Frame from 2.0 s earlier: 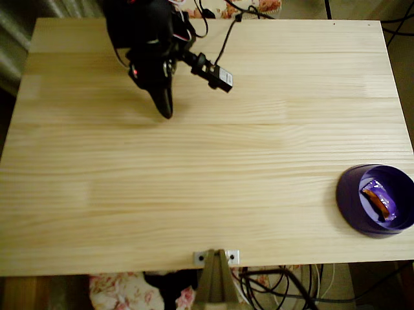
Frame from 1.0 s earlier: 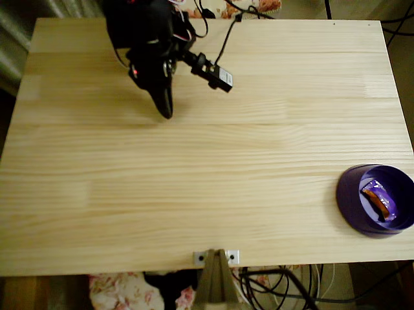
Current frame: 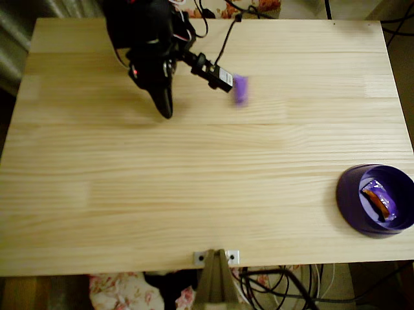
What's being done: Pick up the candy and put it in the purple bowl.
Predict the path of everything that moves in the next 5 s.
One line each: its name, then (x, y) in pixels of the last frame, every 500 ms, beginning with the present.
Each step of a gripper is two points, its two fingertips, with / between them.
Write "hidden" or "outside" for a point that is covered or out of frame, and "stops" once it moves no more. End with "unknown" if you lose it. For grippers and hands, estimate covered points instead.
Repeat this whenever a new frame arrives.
purple wrapped candy: (241, 90) (180, 118) stops
gripper: (170, 117)/(170, 117) (170, 117)/(170, 117) (170, 117)/(170, 117) (170, 117)/(170, 117) (173, 117)/(173, 117) (172, 123)/(172, 123) (174, 103)/(174, 103) (172, 67)/(172, 67) (180, 85)/(180, 85) (178, 87)/(178, 87) (180, 88)/(174, 94)

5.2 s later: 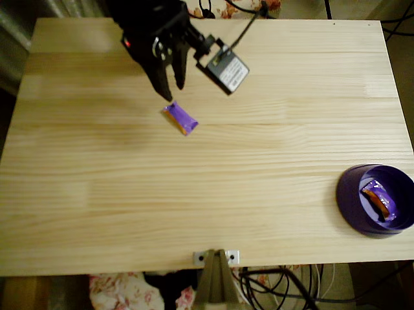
purple wrapped candy: (180, 118) (180, 118) (180, 118) (180, 118) (180, 118) (181, 118) (191, 131) (217, 168) stops
gripper: (181, 90)/(173, 98) (189, 95)/(171, 115) (185, 96)/(166, 115) (186, 101)/(167, 121) (187, 107)/(173, 122) (186, 113)/(178, 122) (185, 115)/(182, 119) (184, 117)/(184, 117) (191, 120)/(185, 131) (206, 133)/(204, 151) (220, 143)/(222, 165)

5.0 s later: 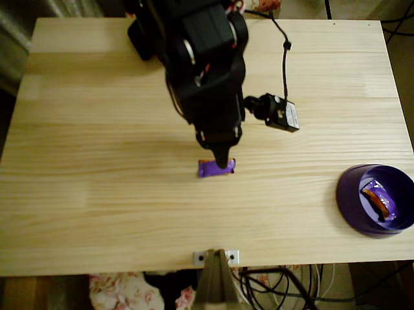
purple wrapped candy: (217, 168) (217, 168) (217, 168) (216, 167) (216, 165) (216, 162) hidden hidden (237, 141) (284, 145) (335, 150)
gripper: (220, 143)/(222, 165) (225, 157)/(227, 179) (220, 160)/(222, 182) (218, 159)/(220, 180) (219, 159)/(219, 171) (218, 159)/(218, 162) (218, 158)/(218, 158) (221, 152)/(221, 152) (243, 145)/(243, 145) (290, 148)/(290, 149) (340, 154)/(340, 155)

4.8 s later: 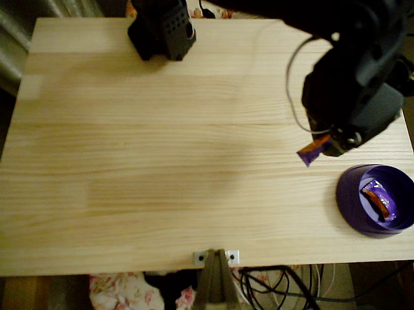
purple wrapped candy: (318, 147) (359, 154) (376, 152) (404, 156) (412, 168) (412, 176) (413, 180) (401, 184) (398, 186) (386, 202) (387, 203)
gripper: (321, 150)/(321, 150) (366, 155)/(366, 156) (386, 153)/(387, 154) outside outside outside outside outside outside outside (395, 178)/(395, 178)

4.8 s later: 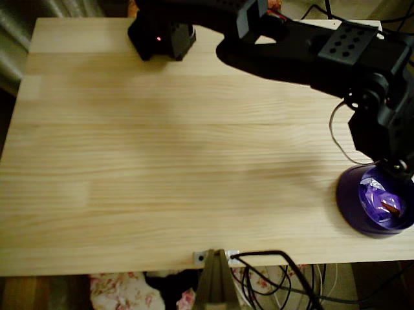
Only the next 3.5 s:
gripper: (400, 182)/(401, 182) (399, 169)/(399, 169) (357, 87)/(357, 87) outside (140, 84)/(140, 84) (153, 117)/(153, 117) (159, 132)/(159, 132) (155, 136)/(155, 136)

